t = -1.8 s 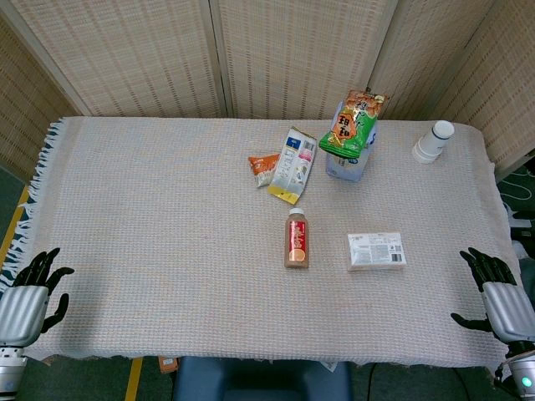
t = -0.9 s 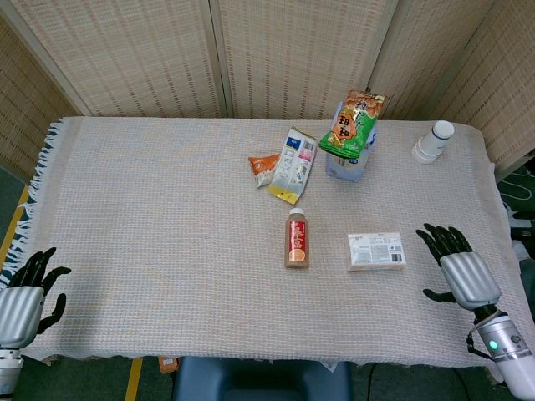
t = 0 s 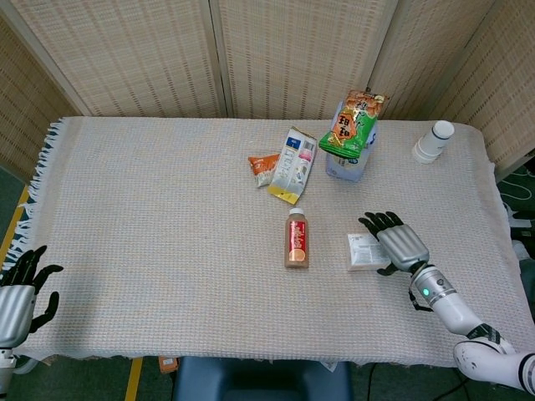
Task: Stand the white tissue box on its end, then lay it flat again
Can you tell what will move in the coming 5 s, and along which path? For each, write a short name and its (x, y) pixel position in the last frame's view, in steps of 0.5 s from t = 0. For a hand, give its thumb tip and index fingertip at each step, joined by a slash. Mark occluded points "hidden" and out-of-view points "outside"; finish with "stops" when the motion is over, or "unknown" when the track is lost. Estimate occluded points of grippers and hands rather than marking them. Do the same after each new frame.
white tissue box: (377, 251) (377, 251) (377, 252) (372, 252) (361, 248) (358, 250) (364, 253) (370, 253) (374, 253) stops
right robot hand: (378, 271)/(359, 219) (371, 271)/(353, 224) (365, 272)/(350, 230) (360, 270)/(350, 233) (353, 261)/(352, 223) (356, 261)/(359, 221) (363, 266)/(366, 227) (371, 266)/(376, 228) (376, 268)/(384, 229) (377, 269)/(387, 221) (382, 268)/(388, 214)

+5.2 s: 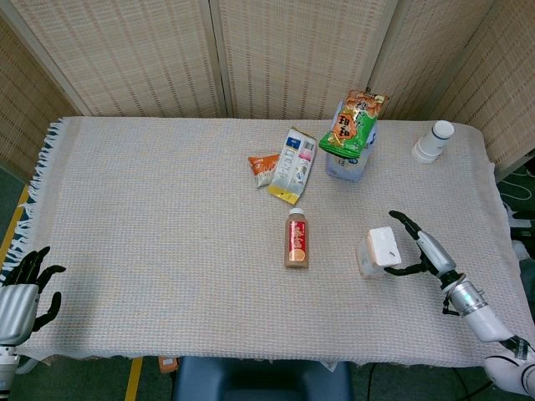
white tissue box: (379, 252) (379, 252) (379, 252) (379, 252) (379, 252) (378, 253) (371, 250) (355, 236) (365, 235) (359, 242) (358, 249)
right robot hand: (385, 268)/(390, 213) (382, 277)/(377, 215) (400, 272)/(386, 213) (382, 273)/(365, 218) (385, 268)/(371, 213) (384, 267)/(370, 224) (377, 264)/(369, 225) (368, 252)/(367, 211) (383, 251)/(388, 213) (377, 258)/(380, 221) (376, 264)/(376, 228)

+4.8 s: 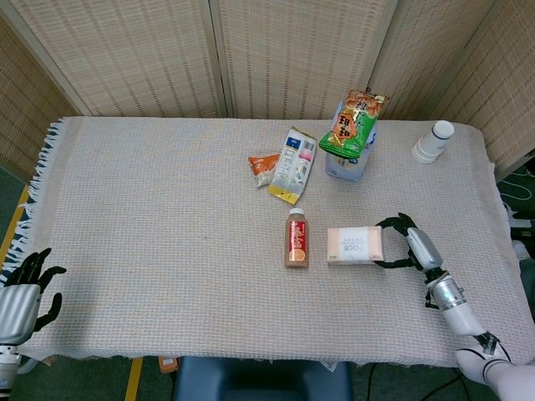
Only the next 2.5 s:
white tissue box: (355, 246) (361, 253) stops
right robot hand: (374, 261)/(375, 226) (380, 267)/(378, 232) (383, 267)/(380, 232) (387, 270)/(382, 226) (394, 271)/(389, 217) (414, 281)/(420, 220)

